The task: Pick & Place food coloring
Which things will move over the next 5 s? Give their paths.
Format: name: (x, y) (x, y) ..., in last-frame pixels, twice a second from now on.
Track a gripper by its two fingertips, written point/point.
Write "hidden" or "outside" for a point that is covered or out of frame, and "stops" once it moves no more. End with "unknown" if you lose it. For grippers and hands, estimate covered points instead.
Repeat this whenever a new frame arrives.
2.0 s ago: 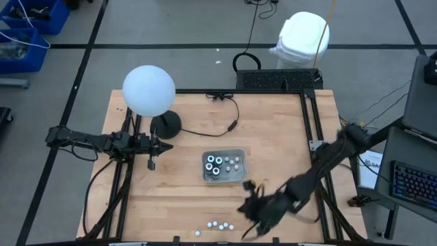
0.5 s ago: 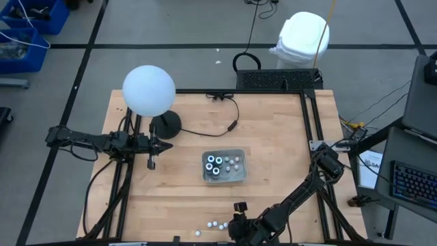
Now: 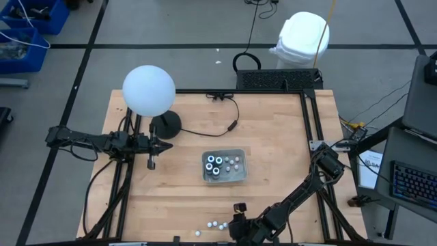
red food coloring bottle: hidden hidden hidden hidden (234, 208) (249, 169) (247, 166) (245, 162) (244, 158) (242, 162) (240, 166)
robot's right gripper: (231, 233)/(229, 224) (231, 232)/(230, 224) (230, 229)/(230, 224) (232, 223)/(232, 220) (231, 208)/(230, 205) (247, 172)/(246, 169) (261, 155)/(261, 153) (260, 147)/(260, 145) (243, 158)/(243, 155) (234, 164)/(234, 161) (233, 169)/(233, 166)

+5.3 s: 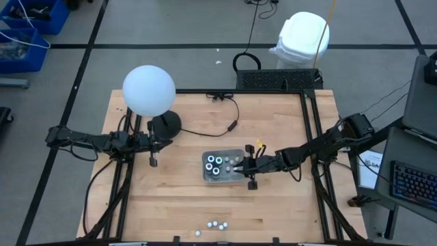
red food coloring bottle: (238, 168) (234, 170) (234, 170) hidden hidden hidden hidden (228, 165) stops
robot's right gripper: (233, 170)/(233, 167) (229, 172)/(229, 169) (231, 171)/(231, 169) (230, 169)/(231, 166) (231, 166)/(231, 164) (231, 166)/(231, 164) (231, 167)/(231, 164) (231, 167)/(231, 162) (242, 160)/(242, 159) (264, 148)/(264, 148) (266, 147)/(266, 147)

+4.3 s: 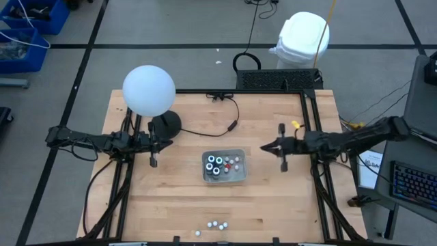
robot's left gripper: (174, 142)/(174, 142) (174, 141)/(174, 142) (182, 155)/(182, 155) (200, 206)/(200, 207) (204, 232)/(201, 241) (201, 229)/(198, 241) (202, 231)/(199, 241) (201, 232)/(199, 239) (199, 232)/(199, 235) (201, 231)/(200, 233) (198, 191)/(196, 194)

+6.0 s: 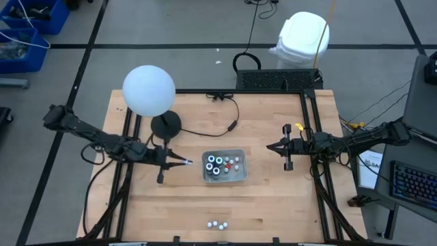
white-capped food coloring bottle: (188, 162) (218, 164) hidden hidden hidden hidden hidden (230, 167) stops
robot's left gripper: (187, 161)/(187, 163) (220, 162)/(219, 165) (240, 166)/(239, 168) (237, 166)/(236, 169) (234, 166)/(234, 168) (234, 164)/(233, 170) (232, 157)/(231, 165) (187, 143)/(187, 146) (180, 150)/(180, 151) (177, 147)/(177, 148) (177, 147)/(177, 147)
robot's right gripper: (266, 147)/(266, 147) (266, 147)/(266, 147) (266, 147)/(266, 147) (266, 147)/(266, 147) (266, 147)/(266, 147) (266, 147)/(266, 147) (266, 147)/(266, 147) (266, 148)/(266, 148) (266, 147)/(266, 147) (265, 146)/(265, 146) (255, 157)/(255, 157)

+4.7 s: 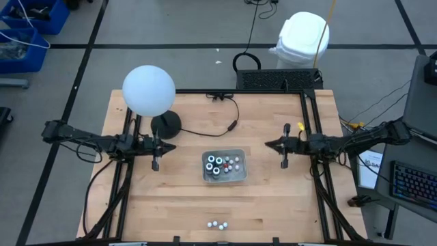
white-capped food coloring bottle: (225, 225) (225, 225) (225, 225) (225, 225) (225, 225) (225, 225) (225, 225) (225, 225) (225, 223) (225, 216) (235, 197)
robot's right gripper: (265, 142)/(265, 142) (243, 172)/(243, 172) (224, 211)/(224, 211) (224, 224)/(224, 223) (223, 228)/(221, 223) (224, 229)/(221, 222) (226, 227)/(223, 222) (225, 227)/(223, 222) (224, 226)/(224, 224) (223, 220)/(222, 219) (231, 201)/(231, 198)

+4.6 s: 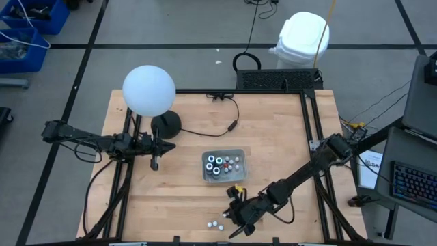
white-capped food coloring bottle: (225, 215) (237, 192) (249, 169) (245, 168) (234, 165) stops
robot's right gripper: (225, 217)/(224, 214) (233, 196)/(233, 194) (249, 171)/(249, 169) (245, 166)/(245, 164) (231, 165)/(231, 163) (234, 170)/(234, 168) (231, 171)/(231, 169) (231, 170)/(231, 168) (232, 169)/(232, 167) (232, 166)/(232, 164) (233, 161)/(234, 159)

